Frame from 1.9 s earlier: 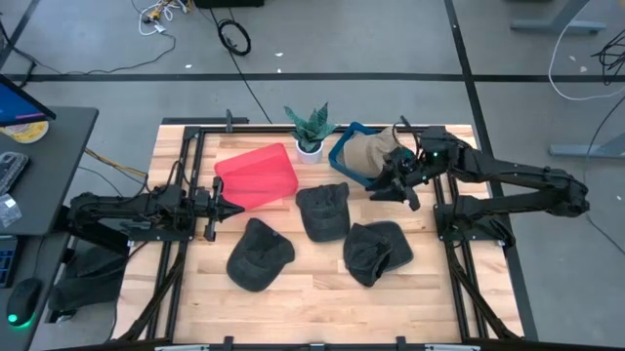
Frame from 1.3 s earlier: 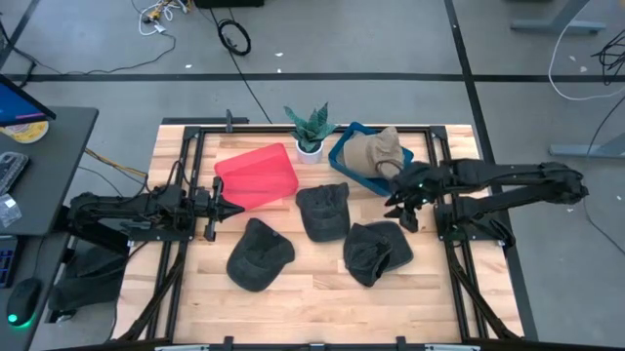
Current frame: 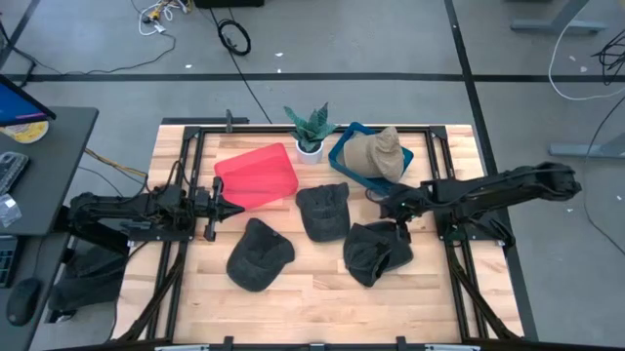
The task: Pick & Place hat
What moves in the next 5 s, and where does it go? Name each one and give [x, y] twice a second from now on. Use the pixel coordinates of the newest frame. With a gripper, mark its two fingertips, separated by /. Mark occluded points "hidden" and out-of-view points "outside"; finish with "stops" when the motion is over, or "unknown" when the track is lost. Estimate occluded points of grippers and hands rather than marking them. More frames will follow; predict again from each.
black baseball cap: [376, 251] [370, 255] [344, 252] [323, 237] [342, 219] [356, 213] [352, 212] [352, 209] [354, 208] [355, 209] [362, 215]
robot's left gripper: [245, 210]/[245, 210] [245, 210]/[245, 210] [245, 210]/[245, 210] [245, 210]/[245, 210] [245, 210]/[245, 210] [244, 208]/[244, 208] [233, 197]/[233, 197] [227, 195]/[227, 195] [224, 197]/[224, 197] [249, 217]/[249, 217] [275, 229]/[275, 229]
robot's right gripper: [382, 229]/[381, 219] [380, 232]/[380, 229] [360, 222]/[360, 221] [337, 208]/[337, 208] [373, 192]/[373, 192] [372, 192]/[372, 192] [366, 193]/[366, 193] [368, 191]/[368, 191] [369, 191]/[369, 191] [370, 191]/[370, 191] [375, 194]/[374, 193]

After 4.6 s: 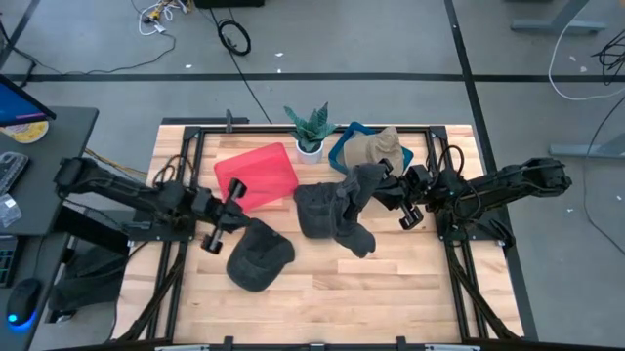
black baseball cap: [355, 210] [364, 217] [362, 237] [367, 244] [356, 254] [336, 254] [320, 254] [305, 254] [299, 253] [306, 253] [308, 252]
robot's left gripper: [255, 222]/[255, 222] [278, 225]/[278, 226] [275, 235]/[275, 235] [275, 226]/[275, 238] [288, 219]/[290, 236] [295, 243]/[298, 258] [297, 247]/[301, 259] [286, 258]/[291, 269] [298, 255]/[302, 267] [302, 260]/[303, 262] [299, 263]/[300, 263]
robot's right gripper: [370, 192]/[370, 192] [375, 195]/[375, 195] [372, 209]/[372, 209] [375, 213]/[375, 213] [369, 215]/[369, 215] [346, 219]/[346, 219] [319, 229]/[319, 229] stops

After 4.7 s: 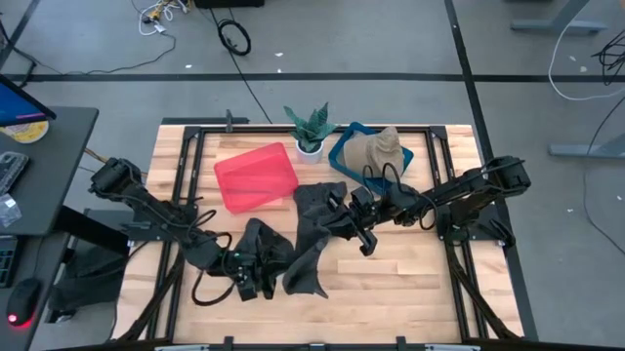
black baseball cap: [309, 253] [307, 251] [303, 243] [291, 217] [283, 202] [290, 192] [280, 182] [270, 171] [261, 163] [259, 166] [256, 168]
robot's left gripper: [301, 262]/[301, 263] [299, 261]/[300, 261] [298, 254]/[299, 255] [283, 231]/[283, 231] [281, 216]/[281, 216] [294, 208]/[294, 208] [301, 198]/[302, 198] [281, 179]/[282, 179] [263, 171]/[263, 171] [247, 176]/[247, 177] [248, 182]/[248, 183]
robot's right gripper: [319, 229]/[318, 229] [319, 230]/[318, 228] [319, 232]/[316, 227] [323, 234]/[316, 222] [333, 224]/[329, 213] [341, 222]/[336, 211] [352, 216]/[347, 205] [356, 200]/[355, 189] stops

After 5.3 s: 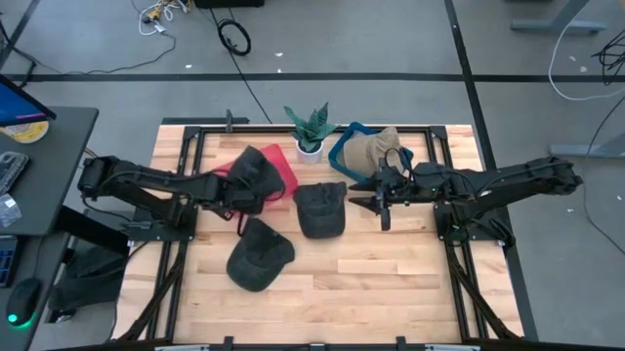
black baseball cap: [256, 174] [262, 180] stops
robot's left gripper: [247, 185]/[247, 185] [253, 187]/[253, 187] [253, 186]/[253, 186] [254, 189]/[254, 189] [260, 181]/[257, 188] [261, 173]/[257, 185] [270, 191]/[269, 203] [266, 234]/[262, 247] [265, 258]/[259, 270] stops

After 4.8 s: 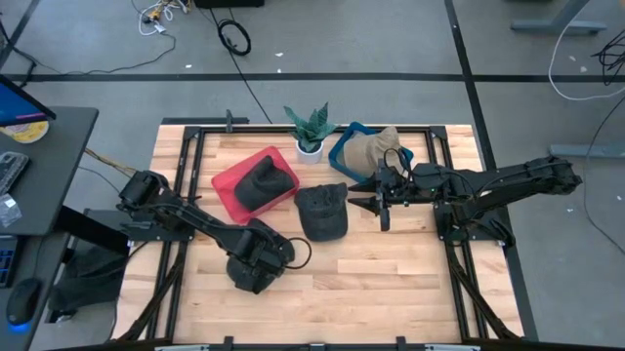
black baseball cap: [259, 255] [259, 256] [256, 257] [252, 257] [257, 237] [260, 206] [247, 185] [252, 183] stops
robot's left gripper: [262, 258]/[259, 267] [264, 260]/[262, 266] [261, 265]/[260, 265] [257, 268]/[257, 268] [259, 245]/[259, 245] [258, 215]/[258, 215] [246, 193]/[246, 193] [244, 185]/[244, 185] [251, 189]/[251, 189] [250, 193]/[250, 193] [250, 188]/[247, 194]

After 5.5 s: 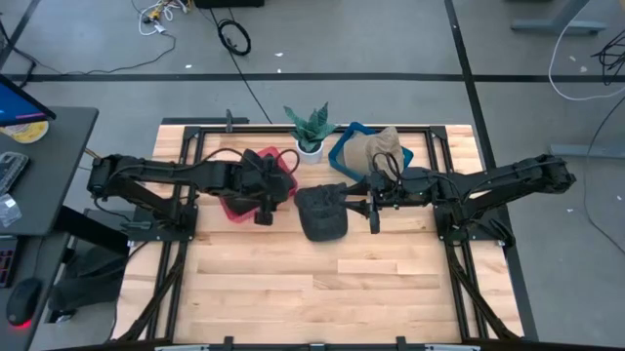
black baseball cap: [322, 212] [322, 212] [322, 212] [323, 212] [324, 212] [312, 202] [296, 189] [273, 174] [265, 162] [266, 170] [268, 175]
robot's left gripper: [284, 186]/[282, 199] [300, 189]/[300, 201] [320, 194]/[320, 205] [322, 198]/[323, 208] [323, 207]/[323, 218] [336, 218]/[336, 219] [314, 207]/[314, 207] [277, 177]/[277, 177] [264, 163]/[264, 163] [270, 181]/[270, 181] [272, 186]/[272, 186]
robot's right gripper: [340, 203]/[340, 192] [360, 199]/[359, 187] [377, 204]/[376, 192] [387, 195]/[388, 184] stops

